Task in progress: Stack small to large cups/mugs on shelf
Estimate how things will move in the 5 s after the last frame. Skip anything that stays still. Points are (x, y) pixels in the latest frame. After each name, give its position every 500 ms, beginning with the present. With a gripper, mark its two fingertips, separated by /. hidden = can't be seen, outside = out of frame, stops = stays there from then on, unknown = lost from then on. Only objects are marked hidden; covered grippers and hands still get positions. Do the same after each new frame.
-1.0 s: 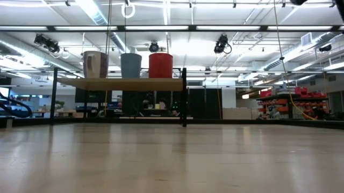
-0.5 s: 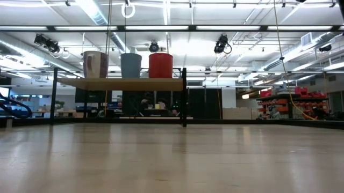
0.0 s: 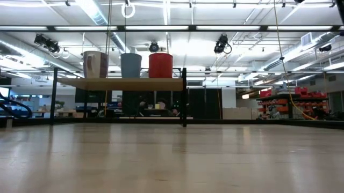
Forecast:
robot's left gripper: outside outside outside outside outside (79, 16)/(78, 15) (80, 36)/(78, 35) stops
robot's right gripper: outside outside outside outside outside outside (283, 31)/(282, 32) stops

